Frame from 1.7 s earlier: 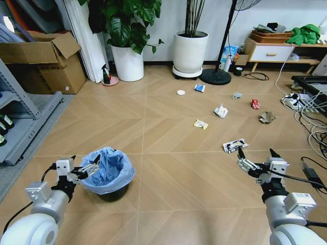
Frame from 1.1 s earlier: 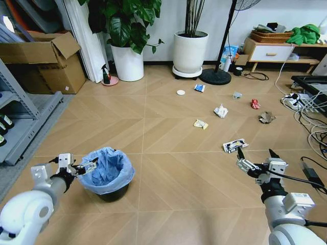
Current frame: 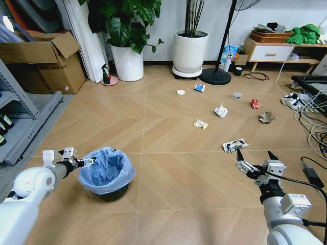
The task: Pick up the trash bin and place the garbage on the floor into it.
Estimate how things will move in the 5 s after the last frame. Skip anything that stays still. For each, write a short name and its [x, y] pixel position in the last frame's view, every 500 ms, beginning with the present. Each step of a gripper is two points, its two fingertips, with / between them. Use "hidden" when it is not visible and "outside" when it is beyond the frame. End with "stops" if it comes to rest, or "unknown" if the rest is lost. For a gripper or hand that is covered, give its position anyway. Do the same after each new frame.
trash bin with blue liner: [107, 174] [107, 174] [107, 174] [109, 174] [109, 172] [107, 169] [110, 175] [109, 179] [111, 179] [115, 181] [119, 183]
black and white snack wrapper: [235, 146] [235, 146] [235, 146] [235, 146] [235, 146] [235, 146] [235, 146] [234, 146] [230, 146] [225, 146] [218, 146]
yellow snack wrapper: [201, 124] [201, 124] [201, 124] [201, 124] [201, 124] [201, 124] [201, 124] [200, 124] [197, 125] [192, 125] [185, 125]
crumpled white paper: [221, 111] [221, 111] [221, 111] [221, 111] [221, 111] [221, 111] [221, 111] [220, 111] [218, 111] [213, 111] [207, 111]
robot's left gripper: [78, 160]/[95, 159] [79, 164]/[96, 163] [83, 166]/[96, 165] [90, 167]/[93, 167] [92, 168]/[92, 168] [85, 163]/[85, 163] [88, 172]/[88, 172] [86, 176]/[86, 176] [87, 175]/[88, 175] [92, 177]/[92, 177] [94, 179]/[94, 179]
robot's right gripper: [267, 152]/[240, 150] [267, 153]/[240, 151] [266, 154]/[240, 151] [266, 154]/[240, 152] [267, 154]/[241, 151] [272, 151]/[246, 148] [276, 150]/[248, 147] [276, 149]/[248, 147] [275, 150]/[247, 147] stops

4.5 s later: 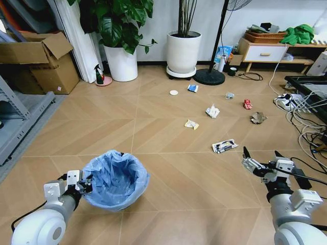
trash bin with blue liner: [115, 181] [119, 183] [121, 183] [122, 184] [123, 184] [123, 184] [124, 184] stops
black and white snack wrapper: [225, 146] [218, 146] [210, 146] [212, 154] [217, 170] [225, 192] [226, 194] [227, 197] [229, 204] [230, 209] [232, 213]
yellow snack wrapper: [192, 125] [185, 125] [179, 125] [180, 130] [181, 142] [184, 157] [185, 159] [184, 161] [185, 165] [186, 169] [187, 172]
crumpled white paper: [213, 111] [207, 111] [201, 111] [202, 116] [206, 126] [211, 139] [211, 141] [211, 142] [212, 146] [213, 149] [214, 151]
robot's left gripper: [92, 177]/[92, 177] [94, 179]/[94, 179] [96, 179]/[96, 179] [98, 178]/[98, 178] stops
robot's right gripper: [273, 151]/[246, 148] [273, 151]/[245, 148] [273, 152]/[245, 149] [273, 152]/[246, 149] [273, 152]/[246, 149] [273, 154]/[246, 151] [274, 157]/[248, 153] [272, 156]/[245, 153] [272, 157]/[245, 154] [272, 158]/[245, 154] [275, 181]/[251, 172]

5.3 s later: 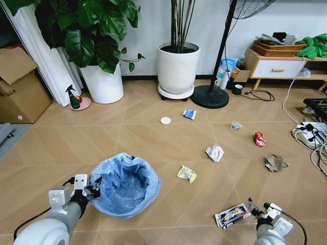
trash bin with blue liner: [126, 186] [127, 188] [127, 188] [127, 187] [127, 186] [127, 185] [128, 183] [127, 181] [126, 180] [129, 176] [131, 171]
black and white snack wrapper: [232, 216] [232, 216] [232, 216] [232, 216] [236, 218] [243, 218] [246, 198] [234, 159] [205, 130] [178, 138] [151, 146]
robot's left gripper: [101, 179]/[101, 179] [101, 182]/[101, 182] [102, 182]/[102, 182] [102, 181]/[102, 181] [102, 180]/[102, 180] [102, 178]/[102, 178] [102, 177]/[102, 177] [103, 174]/[103, 174] [102, 175]/[102, 175] [111, 176]/[111, 176] [115, 157]/[115, 157]
robot's right gripper: [271, 212]/[251, 198] [257, 215]/[239, 204] [253, 215]/[236, 205] [251, 215]/[234, 205] [247, 214]/[237, 208] [244, 211]/[242, 210] [248, 191]/[246, 190] [239, 151]/[238, 151] [195, 119]/[194, 120] [135, 120]/[135, 120] [116, 131]/[115, 131]

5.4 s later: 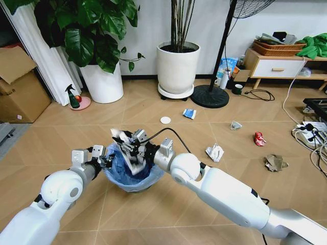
trash bin with blue liner: [133, 168] [131, 170] [128, 172] [126, 174] [126, 172] stops
black and white snack wrapper: [129, 152] [128, 161] [127, 170] [126, 179] [126, 178] stops
yellow snack wrapper: hidden hidden hidden [187, 174] [187, 174] [187, 174] [188, 173] [187, 161] [163, 129] [120, 145] [115, 158]
robot's left gripper: [114, 156]/[114, 156] [111, 160]/[111, 160] [107, 165]/[107, 165] [105, 165]/[105, 165] [105, 163]/[105, 163] stops
robot's right gripper: [120, 133]/[114, 138] [145, 111]/[129, 121] [199, 128]/[185, 134] [191, 157]/[179, 163] [192, 165]/[181, 172] [190, 169]/[182, 175] [188, 172]/[185, 174] [185, 158]/[185, 159] [161, 126]/[161, 126] [113, 140]/[113, 140] [116, 155]/[112, 161]

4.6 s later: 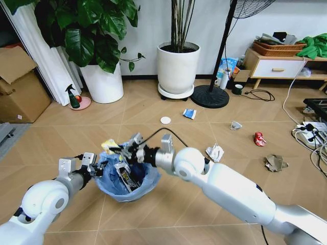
yellow snack wrapper: [112, 149] [116, 159] [123, 173] [131, 185] [132, 185] [132, 185] stops
crumpled white paper: [215, 153] [215, 153] [215, 153] [215, 153] hidden [216, 156] [218, 163] [222, 176] [226, 189] [232, 205] [238, 222]
robot's right gripper: [111, 150]/[111, 150] [117, 155]/[111, 162] [127, 147]/[114, 161] [162, 125]/[148, 135] [210, 134]/[194, 138] [227, 141]/[210, 143] [227, 144]/[210, 146] [227, 145]/[210, 147] [226, 147]/[209, 149] stops

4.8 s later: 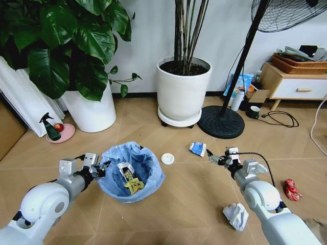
crumpled white paper: [236, 216] [242, 229] [243, 234] [243, 234] [243, 234] [242, 235] [241, 236] [241, 235] [241, 227] [235, 190] [217, 148]
robot's right gripper: [225, 148]/[208, 150] [226, 150]/[209, 153] [229, 160]/[214, 166] [241, 187]/[226, 195] [258, 214]/[243, 224] [251, 228]/[236, 237] [247, 228]/[236, 234] [241, 229]/[239, 231] [239, 229]/[239, 229] [239, 210]/[239, 210] [228, 149]/[227, 149]

